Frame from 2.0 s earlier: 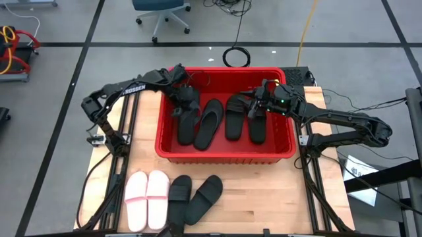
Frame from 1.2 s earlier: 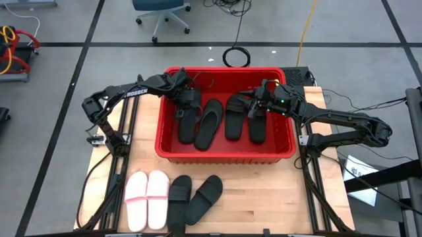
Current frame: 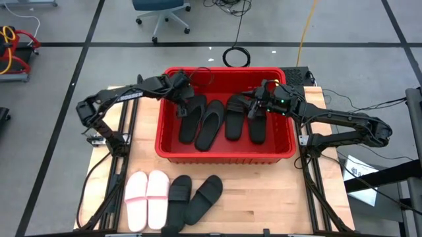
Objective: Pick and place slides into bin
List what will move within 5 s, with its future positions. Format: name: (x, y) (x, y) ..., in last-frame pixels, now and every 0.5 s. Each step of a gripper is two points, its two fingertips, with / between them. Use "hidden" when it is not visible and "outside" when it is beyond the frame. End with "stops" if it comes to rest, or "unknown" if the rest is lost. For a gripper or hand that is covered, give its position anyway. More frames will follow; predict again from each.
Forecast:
black slide sandal: (178, 203) (178, 203) (178, 203) (178, 203) (178, 203) (178, 202) (178, 197) (178, 192) stops
robot's left gripper: (188, 100)/(189, 107) (185, 100)/(187, 107) (187, 138)/(189, 146) (181, 186)/(181, 195) (173, 196)/(173, 205) (176, 196)/(176, 205) (175, 185)/(176, 193) (177, 180)/(178, 188) (177, 180)/(178, 188) (177, 182)/(178, 183) (177, 185)/(177, 185)
robot's right gripper: (238, 98)/(240, 92) (239, 104)/(240, 98) (259, 117)/(259, 110) (268, 127)/(266, 120) (270, 132)/(267, 126) (270, 132)/(267, 126) (270, 132)/(267, 126) (270, 132)/(267, 126) (272, 136)/(268, 130) stops

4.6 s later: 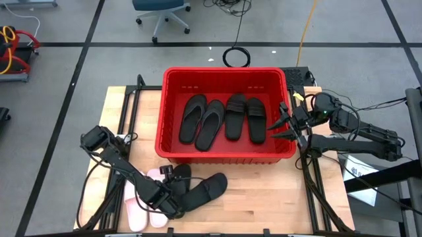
black slide sandal: (178, 191) (175, 193) (176, 184) (183, 162) (190, 139) (192, 128) (194, 120) (194, 117) stops
robot's left gripper: (177, 183)/(177, 183) (176, 185)/(176, 185) (169, 188)/(169, 188) (179, 193)/(179, 193) (191, 137)/(191, 137) (188, 99)/(188, 99) (195, 104)/(195, 104) stops

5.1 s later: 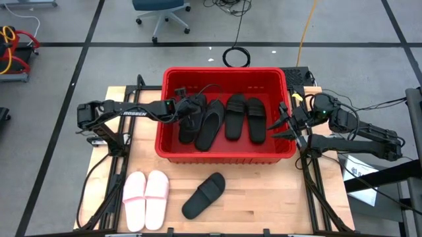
robot's left gripper: (193, 103)/(193, 104) (193, 101)/(194, 105) (192, 106)/(193, 110) (193, 105)/(194, 109) (194, 101)/(196, 106) (192, 123)/(194, 129) (194, 164)/(193, 170) (197, 181)/(195, 185) (202, 186)/(200, 191) (205, 181)/(203, 186) (209, 182)/(208, 187)
robot's right gripper: (271, 136)/(268, 130) (271, 136)/(268, 130) (271, 136)/(268, 130) (271, 136)/(268, 130) (271, 136)/(268, 129) (275, 145)/(271, 138) (280, 153)/(275, 147) stops

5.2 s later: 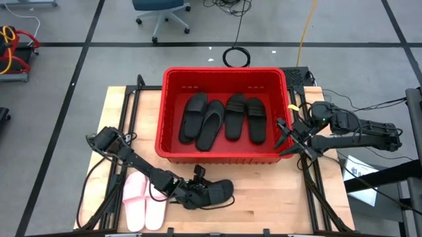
black slide sandal: (208, 194) (211, 191) (208, 191) (209, 188) (212, 176) (221, 119) (218, 91) (215, 99) (214, 107) (214, 113) (214, 114)
robot's left gripper: (212, 183)/(210, 188) (214, 181)/(214, 182) (213, 183)/(213, 183) (210, 179)/(210, 179) (212, 165)/(212, 165) (214, 108)/(214, 108) (207, 81)/(207, 81) (205, 92)/(205, 92) (204, 102)/(204, 102) (207, 107)/(207, 107) (206, 107)/(206, 107)
robot's right gripper: (279, 155)/(274, 150) (279, 155)/(274, 149) (279, 155)/(274, 149) (279, 155)/(274, 149) (279, 155)/(274, 149) (279, 155)/(274, 149) (273, 148)/(269, 142) stops

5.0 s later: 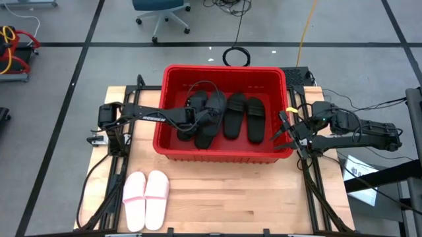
robot's left gripper: (206, 107)/(206, 107) (205, 108)/(206, 108) (202, 107)/(203, 107) (202, 109)/(205, 109) (202, 111)/(207, 112) (202, 109)/(208, 111) (199, 103)/(203, 108) (184, 135)/(186, 143) (153, 167)/(155, 174) (139, 178)/(141, 185) (134, 189)/(135, 196)

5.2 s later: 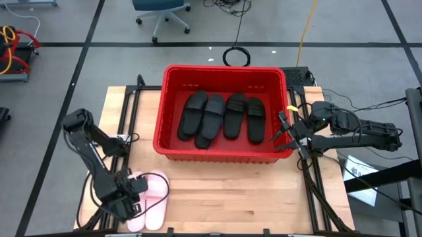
pink slide sandal: (134, 201) (134, 201) (134, 201) (135, 197) (136, 193) (137, 191) (137, 191) (137, 191) (138, 189) (143, 191) (147, 196)
robot's left gripper: (135, 188)/(136, 195) (134, 193)/(135, 200) (133, 192)/(135, 199) (128, 177)/(131, 183) (129, 176)/(132, 182) (131, 179)/(134, 185) (131, 179)/(134, 185) (131, 180)/(133, 184) (133, 181)/(133, 182) (135, 182)/(135, 182) (151, 183)/(151, 183)

